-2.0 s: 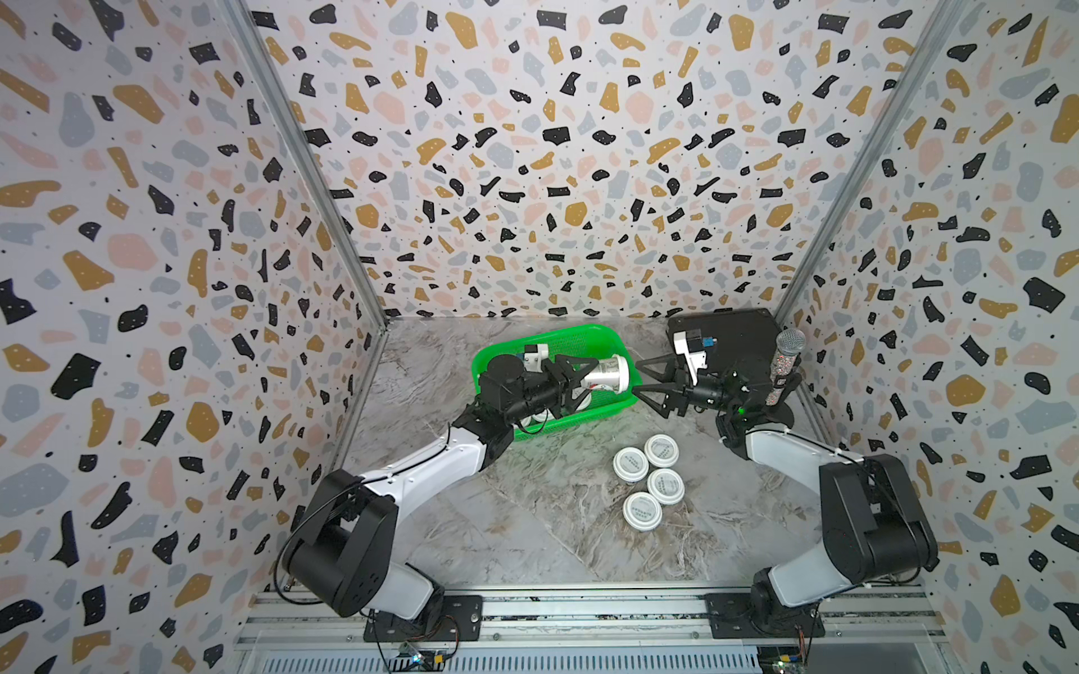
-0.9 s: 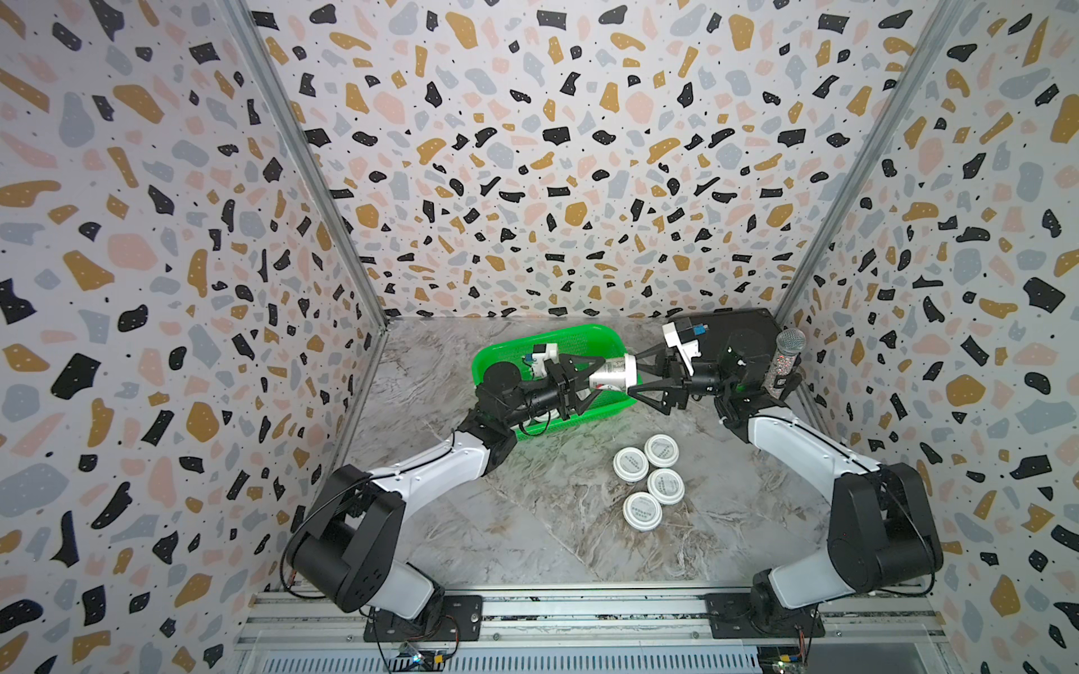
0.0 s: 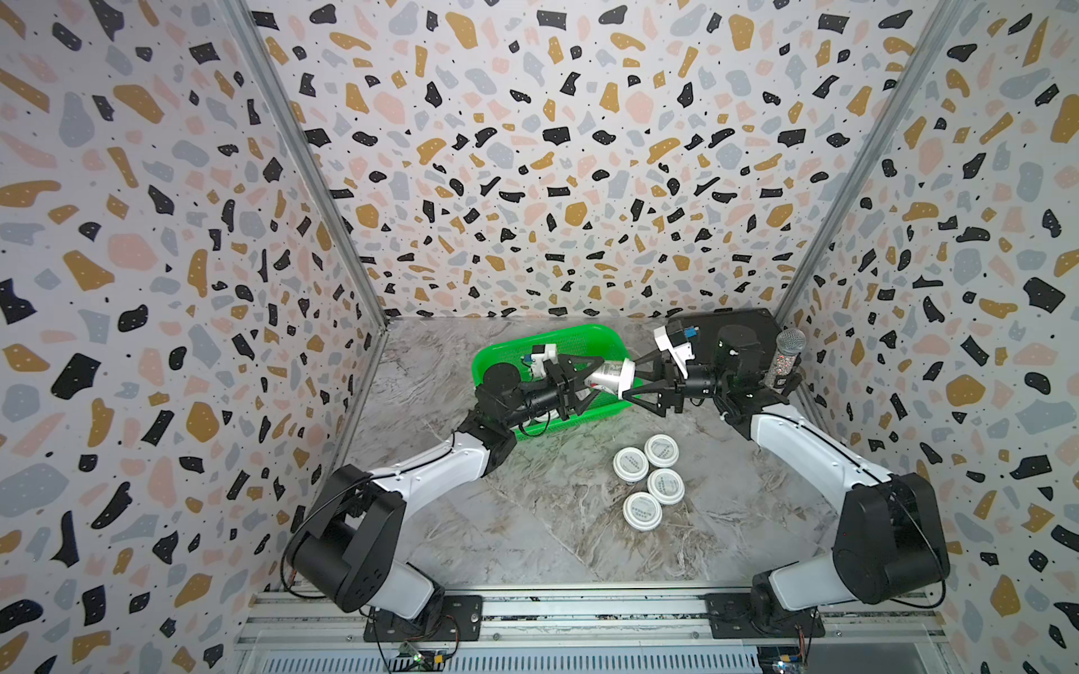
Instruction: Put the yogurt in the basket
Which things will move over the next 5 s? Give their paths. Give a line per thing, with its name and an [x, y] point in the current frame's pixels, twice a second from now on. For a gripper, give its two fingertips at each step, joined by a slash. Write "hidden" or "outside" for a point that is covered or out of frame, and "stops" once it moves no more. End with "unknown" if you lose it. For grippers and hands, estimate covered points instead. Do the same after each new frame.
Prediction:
robot's left gripper: [599, 388]/[597, 369] [601, 395]/[599, 367] [562, 405]/[578, 380] [488, 410]/[526, 398] [457, 417]/[503, 419] [453, 425]/[500, 430] [453, 425]/[499, 430] [452, 425]/[499, 431] [453, 426]/[500, 431] [449, 426]/[492, 420] [468, 417]/[485, 404]
robot's right gripper: [625, 399]/[623, 376] [623, 397]/[624, 377] [624, 386]/[631, 371] [618, 372]/[634, 368] [606, 379]/[627, 373] [600, 389]/[621, 381] [600, 397]/[622, 387] [597, 402]/[622, 391] [593, 390]/[620, 378] [613, 347]/[639, 339] [627, 366]/[645, 365]

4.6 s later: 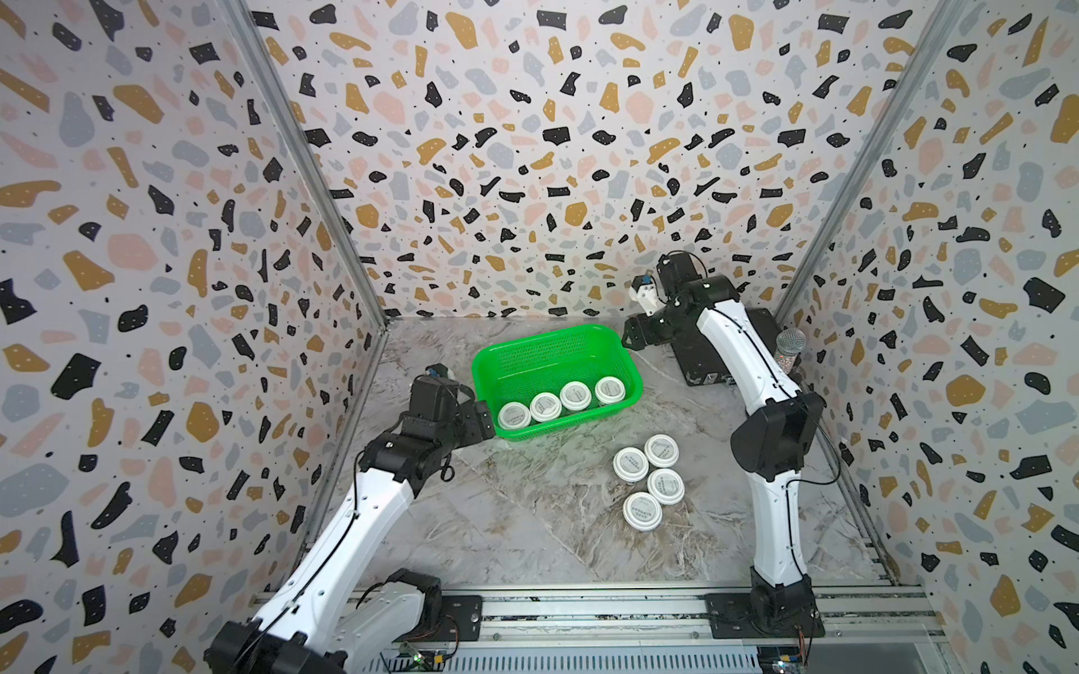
white yogurt cup: [514, 416] [514, 417] [514, 418] [518, 430] [514, 441] [514, 441] hidden [514, 441] stops
white yogurt cup: [545, 406] [545, 407] [546, 407] [548, 418] [545, 430] [545, 430] hidden [545, 430] stops
robot's left gripper: [450, 426]/[487, 415] [471, 415]/[486, 404] [483, 411]/[490, 406] [486, 425]/[492, 421] [479, 443]/[486, 438] [454, 435]/[484, 422] [569, 436]/[602, 451] [608, 451]/[638, 473] [619, 455]/[645, 476] stops
robot's right gripper: [621, 347]/[645, 343] [626, 368]/[642, 367] [626, 371]/[633, 371] [627, 391]/[634, 392] [628, 399]/[635, 400] [631, 381]/[649, 380] [679, 395]/[702, 396] [692, 418]/[717, 420] [692, 425]/[717, 427] stops

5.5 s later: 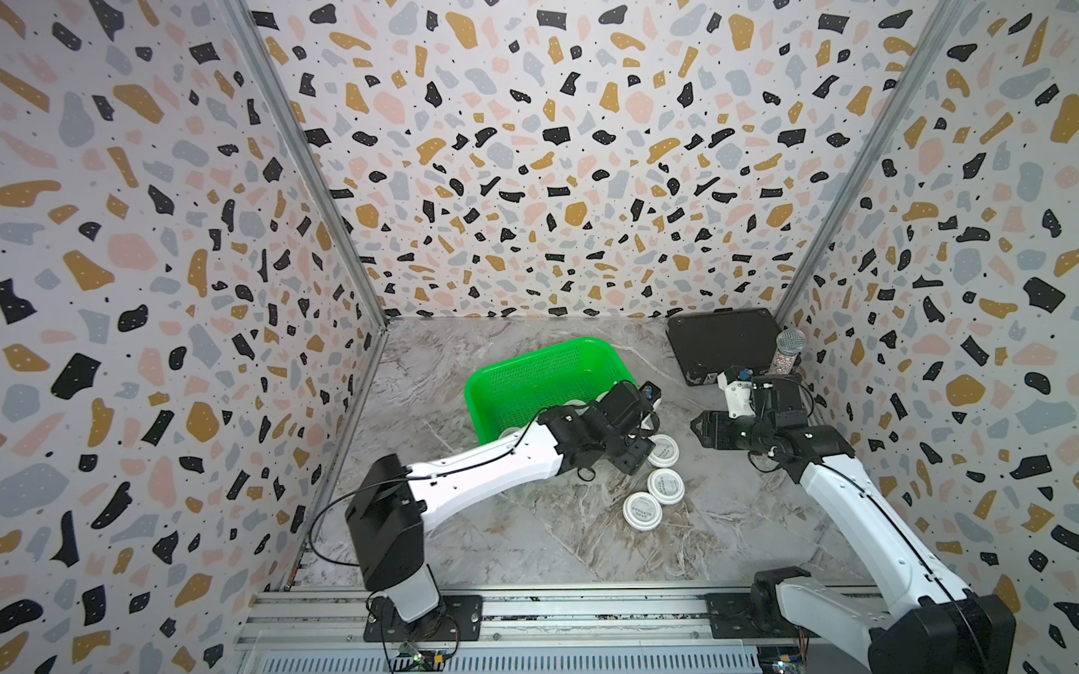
white yogurt cup: hidden [545, 381] hidden hidden hidden hidden hidden hidden [511, 403] stops
robot's left gripper: [617, 431]/[643, 451] [524, 386]/[555, 389] [492, 394]/[522, 392] [491, 403]/[519, 402] [490, 407]/[518, 404] [489, 410]/[525, 406] [486, 402]/[523, 398] [500, 400]/[539, 403] [481, 429]/[522, 437] stops
robot's right gripper: [692, 428]/[717, 430] [691, 428]/[715, 430] [691, 428]/[715, 430] [688, 432]/[712, 433] [688, 432]/[712, 434] [687, 433]/[711, 434] [687, 433]/[711, 434] [676, 444]/[699, 445] [657, 456]/[685, 450] [649, 457]/[678, 448] [649, 460]/[675, 451]

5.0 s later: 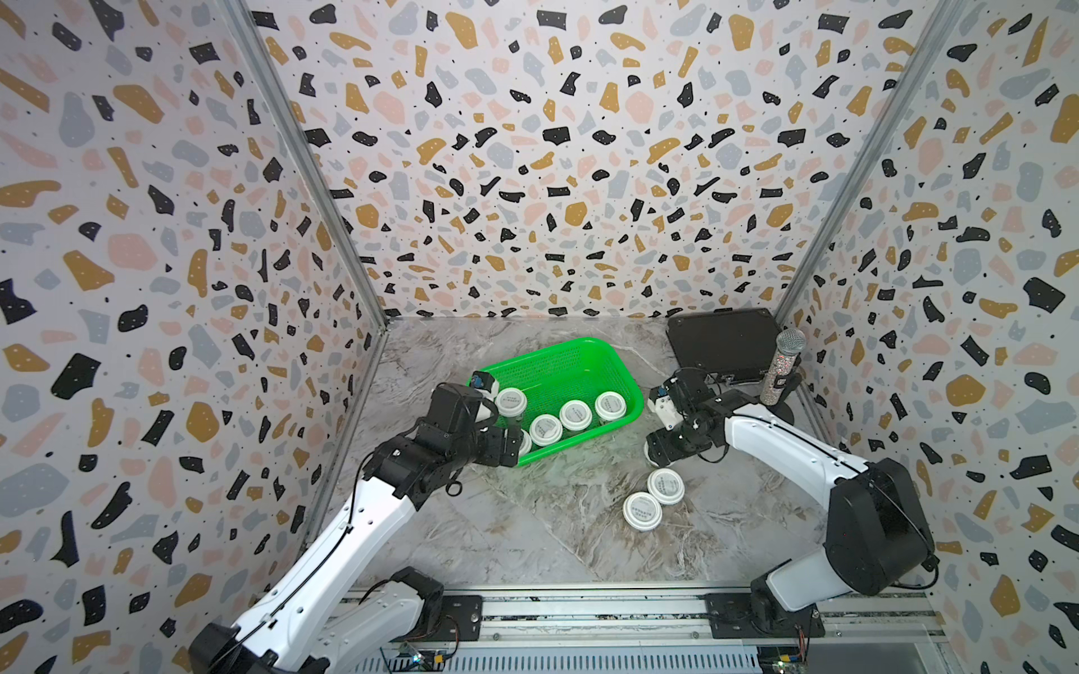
white yogurt cup: [661, 450] [659, 445] [659, 430] [639, 408] [604, 379] [560, 357] [548, 381] [544, 385] [540, 388] stops
robot's left gripper: [476, 430]/[519, 437] [476, 430]/[518, 437] [476, 430]/[518, 437] [475, 430]/[517, 436] [473, 429]/[516, 436] [465, 428]/[509, 432] [456, 428]/[500, 429] stops
robot's right gripper: [649, 460]/[675, 451] [651, 453]/[674, 446] [651, 438]/[675, 430] [639, 416]/[661, 407] [607, 384]/[625, 378] [559, 360]/[578, 356] [542, 386]/[562, 377] [534, 394]/[554, 383] [532, 399]/[552, 387] [526, 403]/[547, 390] [523, 407]/[547, 392]

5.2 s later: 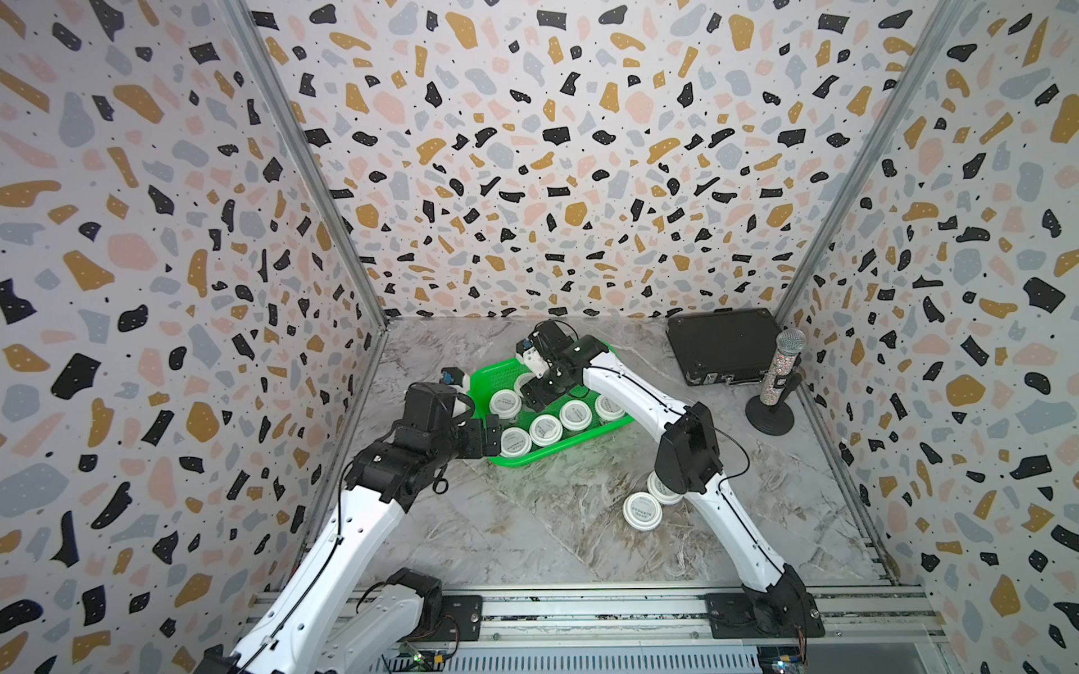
white yogurt cup: [642, 511] [642, 511] [642, 511] [642, 511] [642, 511] hidden hidden hidden hidden hidden [614, 458]
robot's left gripper: [456, 428]/[499, 427] [455, 428]/[498, 426] [455, 428]/[498, 426] [489, 433]/[529, 440] [600, 464]/[632, 493] [630, 484]/[657, 518] [632, 492]/[655, 523] [632, 495]/[654, 524] [633, 495]/[654, 523] [631, 478]/[654, 505] [579, 388]/[610, 400]
robot's right gripper: [525, 407]/[548, 392] [527, 403]/[551, 388] [531, 402]/[555, 387] [565, 387]/[592, 373] [678, 401]/[708, 405] [694, 415]/[724, 422] stops

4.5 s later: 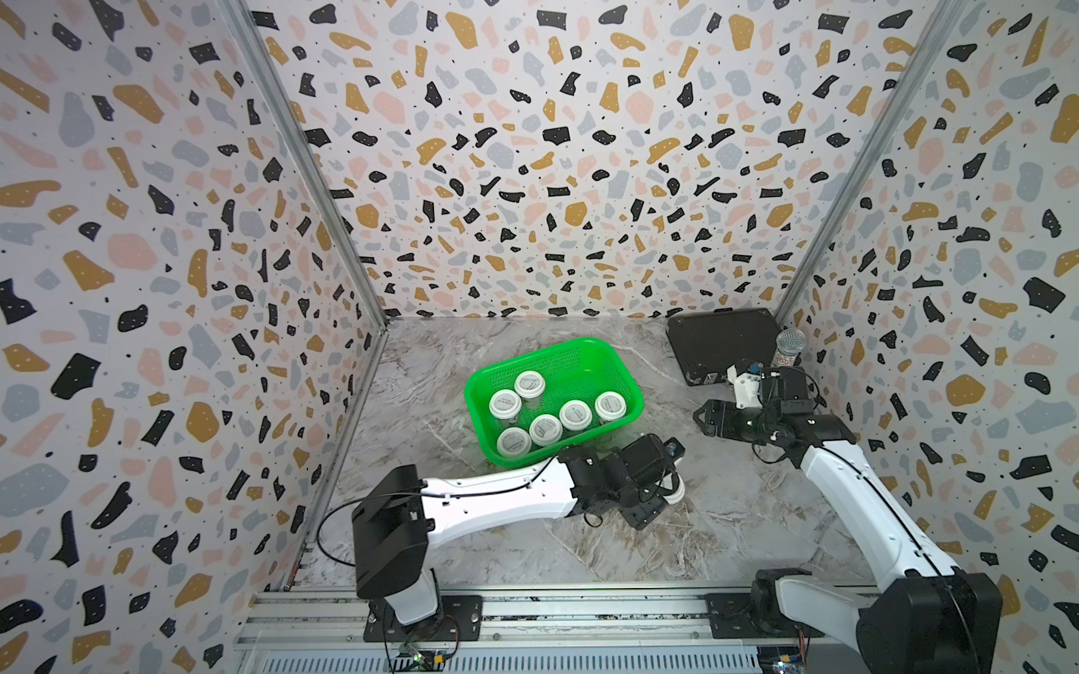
white yogurt cup: hidden [614, 458] [637, 466] [653, 465] [649, 470] [649, 470] [649, 470] [645, 463] [629, 438] stops
robot's left gripper: [631, 478]/[654, 505] [579, 388]/[610, 400] [572, 388]/[603, 397] [575, 448]/[603, 458] [613, 464]/[640, 484] [626, 468]/[645, 488] [632, 473]/[648, 493] [631, 478]/[643, 494] [615, 445]/[628, 460] stops
robot's right gripper: [695, 418]/[724, 425] [695, 420]/[724, 426] [690, 424]/[718, 428] [672, 438]/[697, 442] [670, 450]/[692, 453] [670, 455]/[692, 459] [671, 455]/[693, 459] [670, 453]/[692, 457] [656, 423]/[673, 427] [642, 415]/[649, 415] [633, 433]/[640, 429]

